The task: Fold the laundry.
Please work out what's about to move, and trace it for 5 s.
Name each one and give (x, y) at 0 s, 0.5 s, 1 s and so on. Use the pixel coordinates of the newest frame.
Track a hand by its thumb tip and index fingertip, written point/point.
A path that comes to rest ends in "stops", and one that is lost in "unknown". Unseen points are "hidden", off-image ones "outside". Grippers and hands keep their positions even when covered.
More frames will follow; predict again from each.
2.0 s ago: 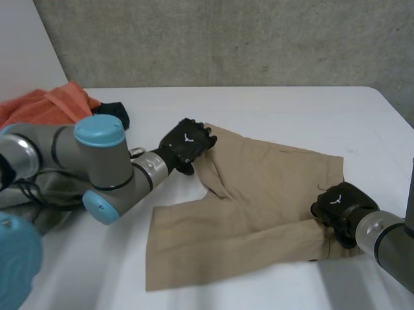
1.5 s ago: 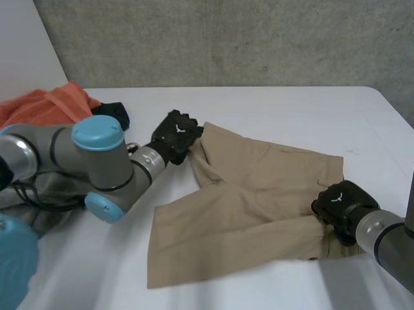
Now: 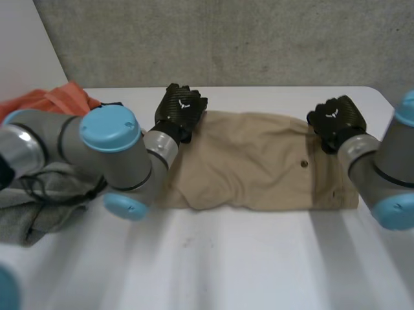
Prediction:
tan shorts: (256, 165) (262, 169) (264, 174) (251, 178) (238, 182) (236, 182) (236, 182) (263, 158) (351, 134) (373, 132) (374, 134)
left robot hand: (189, 139)/(204, 110) (187, 148)/(204, 103) (189, 155)/(208, 98) (204, 161)/(224, 103) (219, 166)/(240, 108) (204, 171)/(229, 114) (226, 182)/(271, 120) (231, 183)/(281, 120) (234, 184)/(284, 120) (232, 177)/(281, 111) (116, 164)/(139, 127)
right robot hand: (325, 148)/(312, 127) (339, 170)/(328, 151) (345, 186)/(335, 166) (315, 179)/(302, 141) (284, 172)/(270, 116) (300, 179)/(286, 125) (274, 210)/(264, 157) (287, 157)/(286, 131) (380, 130)/(387, 114) outside (345, 191)/(314, 137)

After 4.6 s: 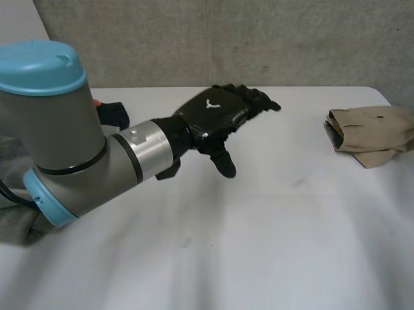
grey towel: (55, 176) (55, 176) (98, 183) (152, 192) (195, 199) (194, 198) (191, 196) (192, 197) (195, 198) stops
left robot hand: (232, 176)/(279, 108) (87, 161)/(104, 132) (79, 172)/(93, 139) (105, 188)/(124, 142) (121, 209)/(142, 151) (115, 237)/(132, 177) (131, 245)/(150, 195) (129, 253)/(146, 211) (118, 271)/(139, 217) (122, 268)/(143, 219) (125, 247)/(141, 206)
right robot hand: outside (345, 191)/(314, 137) (342, 207)/(308, 151) (339, 227)/(301, 169) (332, 251)/(293, 193) (319, 261)/(292, 219) (326, 227)/(308, 200) (337, 196)/(324, 173) (343, 183)/(333, 161) (341, 184)/(330, 162) (339, 187)/(328, 166)

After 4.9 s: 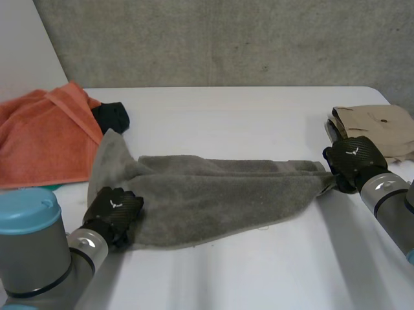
grey towel: (195, 195) (195, 196) (195, 196) (196, 195) (218, 175) (237, 145) (232, 78) (227, 107) (232, 184) (232, 180) (232, 176)
left robot hand: (125, 245)/(141, 205) (125, 253)/(143, 211) (125, 260)/(145, 217) (125, 249)/(143, 210) (101, 185)/(116, 157) (99, 105)/(111, 83) (107, 47)/(115, 28) (102, 144)/(118, 119) (103, 240)/(127, 212) (107, 209)/(125, 185) (111, 178)/(124, 158)
right robot hand: (340, 186)/(329, 165) (339, 189)/(328, 167) (339, 192)/(327, 170) (338, 193)/(326, 171) (362, 162)/(348, 138) (372, 106)/(359, 83) (360, 58)/(350, 39) (365, 133)/(347, 113) (372, 219)/(347, 197) (365, 212)/(346, 191) (358, 204)/(344, 184)

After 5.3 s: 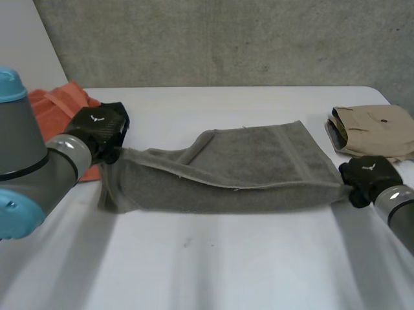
grey towel: (232, 173) (238, 176) (243, 180) (246, 181) (247, 181) (248, 182) (267, 186) (272, 192) (240, 193) (230, 195) (211, 199)
left robot hand: (113, 160)/(123, 142) (123, 156)/(136, 124) (134, 153)/(148, 105) (134, 169)/(152, 114) (130, 188)/(149, 130) (130, 190)/(148, 129) (128, 189)/(145, 127) (127, 186)/(145, 122) (155, 182)/(175, 118) (179, 175)/(200, 111) (162, 181)/(176, 115)
right robot hand: (353, 200)/(343, 180) (355, 180)/(340, 152) (356, 160)/(336, 123) (370, 174)/(352, 141) (384, 198)/(368, 172) (384, 201)/(366, 176) (384, 203)/(365, 178) outside (246, 224)/(224, 200) (280, 222)/(253, 186) (215, 227)/(181, 175)

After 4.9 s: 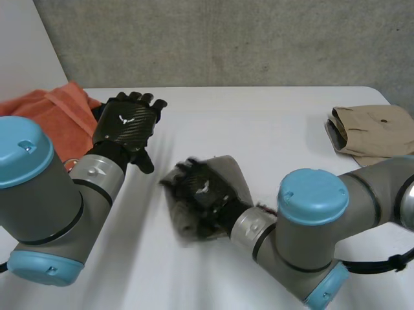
grey towel: (210, 199) (215, 200) (212, 200) (210, 200) (208, 198) (208, 198) (207, 198) (202, 182) (323, 57) (363, 96) (387, 120)
left robot hand: (149, 171)/(165, 104) (194, 211)/(208, 150) (183, 205)/(207, 145) (217, 161)/(255, 91) (218, 173)/(254, 103) (216, 174)/(252, 109) (215, 176)/(251, 109) (207, 171)/(243, 104) (201, 143)/(236, 72) (215, 154)/(254, 83) (169, 143)/(201, 75)
right robot hand: (202, 232)/(162, 182) (254, 210)/(237, 154) (255, 220)/(230, 165) (232, 244)/(200, 188) (230, 237)/(197, 181) (232, 242)/(199, 187) (229, 237)/(195, 183) (219, 205)/(201, 179) (343, 67)/(336, 45) outside outside

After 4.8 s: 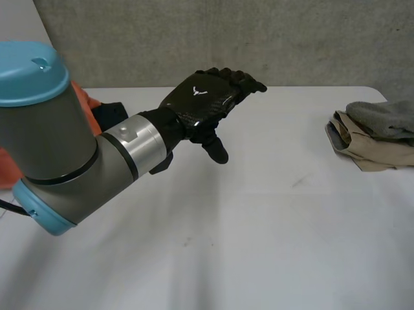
orange towel: (53, 139) (53, 139) (56, 130) (150, 152) (191, 174) (199, 182) (199, 182) (205, 183) (223, 173) (224, 167) (221, 164)
left robot hand: (224, 161)/(265, 89) (88, 115)/(105, 55) (67, 118)/(79, 87) (208, 133)/(224, 105) (193, 148)/(215, 95) (144, 174)/(168, 122) (103, 209)/(127, 174) (108, 191)/(127, 164) (106, 177)/(122, 152) (111, 170)/(125, 146) (118, 165)/(132, 141)
right robot hand: outside (315, 134)/(285, 74) (322, 178)/(294, 119) (330, 189)/(304, 130) (337, 199)/(306, 135) (324, 217)/(288, 160) (298, 241)/(258, 195) (300, 232)/(273, 200) (312, 164)/(293, 139) (313, 154)/(298, 130) (311, 161)/(300, 138)

